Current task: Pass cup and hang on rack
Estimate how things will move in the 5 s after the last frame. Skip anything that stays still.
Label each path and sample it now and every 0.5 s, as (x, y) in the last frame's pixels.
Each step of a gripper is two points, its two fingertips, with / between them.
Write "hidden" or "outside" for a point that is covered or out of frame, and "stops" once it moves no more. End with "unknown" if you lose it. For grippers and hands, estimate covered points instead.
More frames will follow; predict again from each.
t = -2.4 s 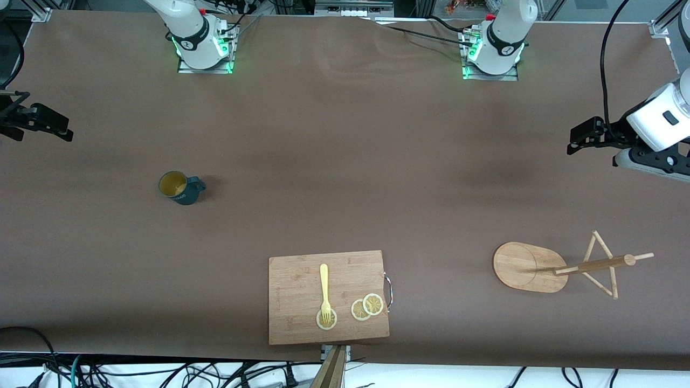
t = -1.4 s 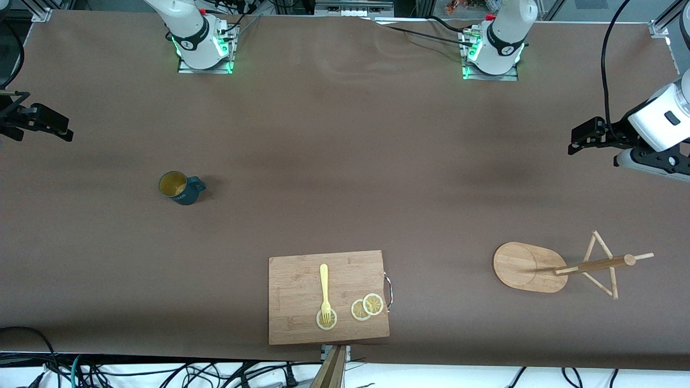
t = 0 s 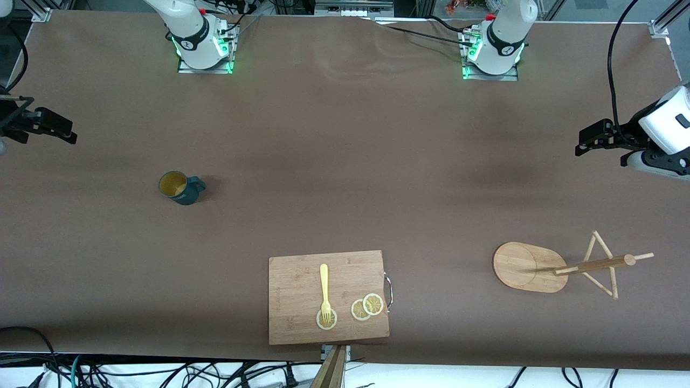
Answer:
teal cup with yellow interior: (181, 188) (181, 188) (181, 188) (181, 188) (181, 188) (181, 187) (182, 186) (188, 191) (231, 198) (291, 196) (337, 188)
robot's left gripper: (577, 152)/(619, 161) (577, 152)/(618, 161) (576, 151)/(617, 161) (575, 151)/(617, 161) (576, 151)/(617, 161) (576, 151)/(617, 161) (576, 151)/(617, 161) (574, 151)/(615, 161) (567, 153)/(608, 162) stops
robot's right gripper: (28, 139)/(73, 140) (56, 159)/(97, 159) (104, 188)/(140, 186) (128, 192)/(160, 190) (138, 186)/(168, 185) (145, 184)/(174, 183) (155, 183)/(164, 183) (164, 185)/(166, 185) (202, 196)/(203, 196) (292, 186)/(294, 187) (349, 178)/(350, 179)

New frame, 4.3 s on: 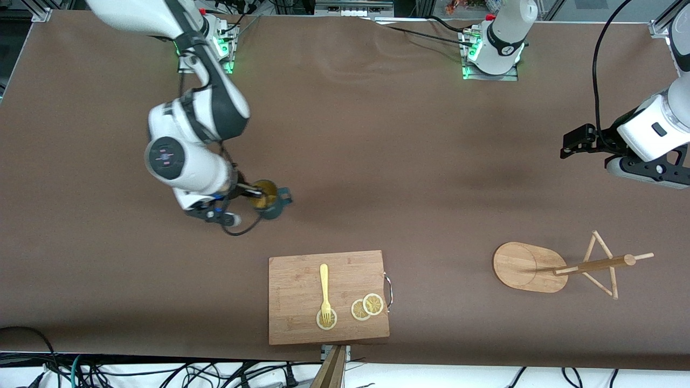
teal cup with yellow interior: (270, 199) (315, 192) (360, 184) (393, 178) stops
robot's left gripper: (563, 154)/(603, 163) (563, 154)/(604, 163) (568, 145)/(608, 153) (569, 142)/(610, 150) (568, 142)/(609, 150) (567, 142)/(608, 150) (565, 141)/(606, 150) (552, 132)/(591, 142) (531, 125)/(564, 143) (494, 128)/(515, 158) (448, 153)/(450, 187)
robot's right gripper: (249, 194)/(251, 194) (326, 180)/(327, 180) (370, 173)/(372, 174) (382, 165)/(383, 166) (380, 159)/(391, 167) (370, 161)/(395, 175) (309, 182)/(342, 190) (228, 208)/(265, 206) (164, 216)/(203, 211) (100, 213)/(142, 210) (39, 178)/(83, 177)

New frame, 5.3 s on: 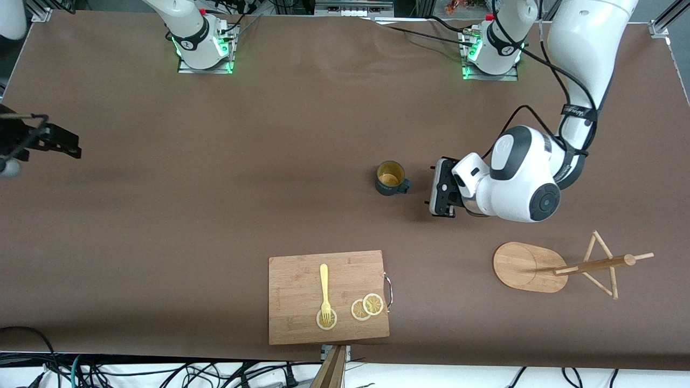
teal cup with yellow interior: (391, 179) (391, 179) (391, 179) (390, 178) (400, 179) (433, 182) (471, 185) (508, 189) (543, 192) (560, 200) (570, 207)
robot's left gripper: (432, 169)/(427, 201) (418, 177)/(411, 205) (408, 172)/(403, 196) (403, 179)/(401, 188) (408, 178)/(407, 184) (442, 177)/(442, 184) (480, 176)/(478, 182) (507, 171)/(505, 176) (551, 177)/(546, 180) (576, 182)/(570, 184) (585, 190)/(579, 190)
robot's right gripper: (28, 155)/(76, 153) (10, 133)/(57, 134) (19, 134)/(65, 135) stops

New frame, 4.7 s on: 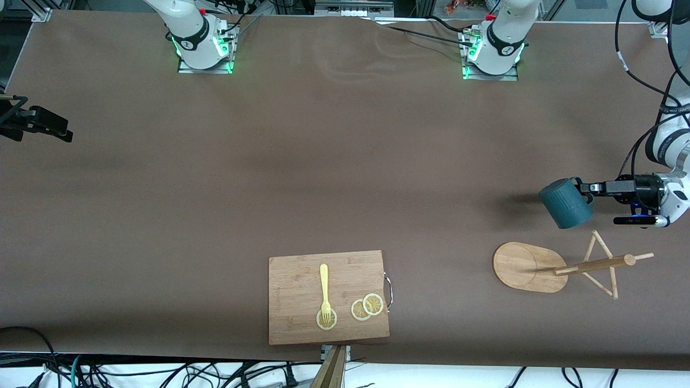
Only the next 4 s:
teal cup with yellow interior: (566, 203) (573, 209) (580, 215) (586, 221) (596, 227) (595, 233) (589, 238) stops
robot's left gripper: (578, 188)/(572, 188) (587, 189)/(581, 189) (594, 195)/(588, 195) (598, 205)/(591, 205) (607, 212)/(599, 212) (619, 212)/(600, 212) (631, 194)/(601, 196) (614, 169)/(611, 177) (556, 151)/(588, 162)

